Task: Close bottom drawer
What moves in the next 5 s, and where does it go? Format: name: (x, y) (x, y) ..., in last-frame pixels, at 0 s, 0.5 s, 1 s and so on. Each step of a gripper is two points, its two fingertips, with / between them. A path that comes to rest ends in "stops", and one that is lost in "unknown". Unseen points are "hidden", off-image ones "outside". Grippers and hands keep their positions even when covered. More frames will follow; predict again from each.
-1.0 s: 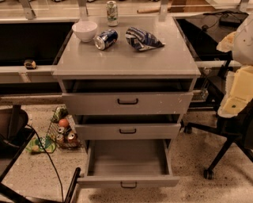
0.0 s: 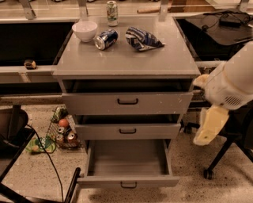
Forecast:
robot gripper with yellow fingers: (194, 82)/(199, 143) (181, 101)/(185, 157) (173, 113)/(177, 167) (163, 127)/(168, 179) (157, 135)/(163, 185) (157, 147)/(163, 193) (155, 161)/(163, 201) (154, 169)/(163, 201) (154, 172)/(163, 201) (157, 184)/(162, 201) (159, 199)/(160, 201)

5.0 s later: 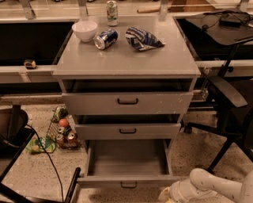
gray drawer with black handle: (128, 164) (128, 164) (128, 164) (128, 164) (128, 164) (128, 164) (128, 160) (128, 156) stops
robot gripper with yellow fingers: (159, 199)/(160, 201) (158, 198)/(159, 201) (157, 197)/(158, 201) (157, 193)/(157, 196) (156, 188)/(157, 191) (156, 186)/(157, 189) (156, 177)/(161, 196) (156, 169)/(164, 201) (155, 171)/(161, 199) (155, 174)/(157, 184) (156, 170)/(156, 180)

